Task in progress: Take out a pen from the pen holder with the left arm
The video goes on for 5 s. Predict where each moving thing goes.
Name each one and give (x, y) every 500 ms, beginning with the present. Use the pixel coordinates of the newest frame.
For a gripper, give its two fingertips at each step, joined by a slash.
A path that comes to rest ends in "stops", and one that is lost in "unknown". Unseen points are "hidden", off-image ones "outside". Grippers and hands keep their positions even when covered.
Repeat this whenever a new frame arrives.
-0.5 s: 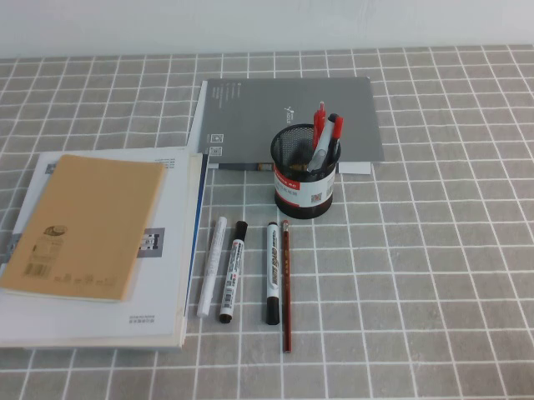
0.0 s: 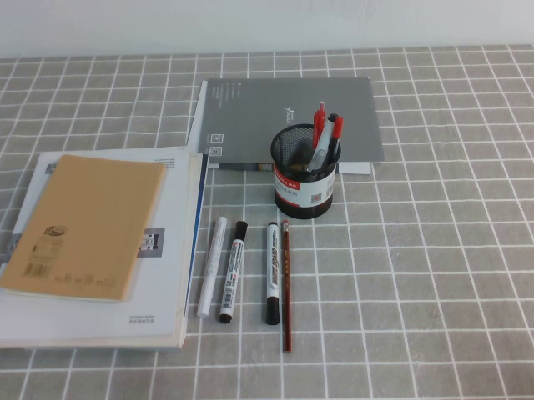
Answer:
grey pen: (316, 159) (316, 159) (316, 159) (316, 159) (316, 159) (316, 159) (316, 159) (316, 159) (307, 163) (297, 167) hidden
black mesh pen holder: (305, 172) (305, 172) (305, 172) (305, 172) (305, 172) (305, 172) (305, 172) (305, 172) (296, 175) (286, 180) (284, 182)
red pencil: (286, 286) (286, 286) (286, 286) (286, 286) (286, 286) (286, 286) (286, 286) (286, 286) (287, 291) (288, 304) (290, 315)
white marker with black cap: (273, 273) (273, 273) (273, 273) (273, 273) (273, 273) (273, 273) (273, 273) (273, 273) (273, 273) (267, 284) (259, 300)
red pen: (314, 152) (314, 152) (314, 152) (314, 152) (314, 152) (314, 152) (314, 152) (314, 152) (301, 155) (289, 157) hidden
white marker with black cap: (318, 158) (318, 158) (318, 158) (318, 158) (318, 158) (318, 158) (318, 158) (318, 158) (305, 160) (287, 170) (279, 182)
red-capped pen: (325, 160) (325, 160) (325, 160) (325, 160) (325, 160) (325, 160) (325, 160) (325, 160) (313, 165) (301, 169) hidden
black robot gripper: outside outside outside outside outside (201, 130)/(218, 196) (252, 133)/(274, 187) (303, 137)/(330, 177) (320, 143)/(343, 166) (320, 123)/(335, 134) (298, 69)/(313, 83)

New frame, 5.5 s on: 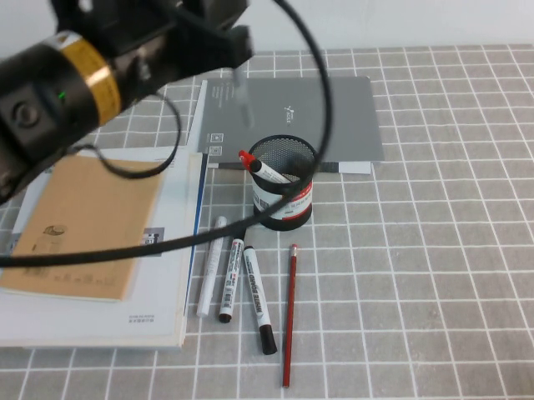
grey pen: (239, 83) (200, 233) (204, 285) (218, 284) (213, 298) stops
black robot gripper: (239, 25)/(248, 46) (218, 165)/(221, 184) (227, 218)/(227, 236) (244, 211)/(243, 233) (207, 204)/(214, 230) (119, 227)/(133, 275) (71, 285)/(75, 358) (50, 307)/(52, 383) (23, 317)/(21, 398) outside outside

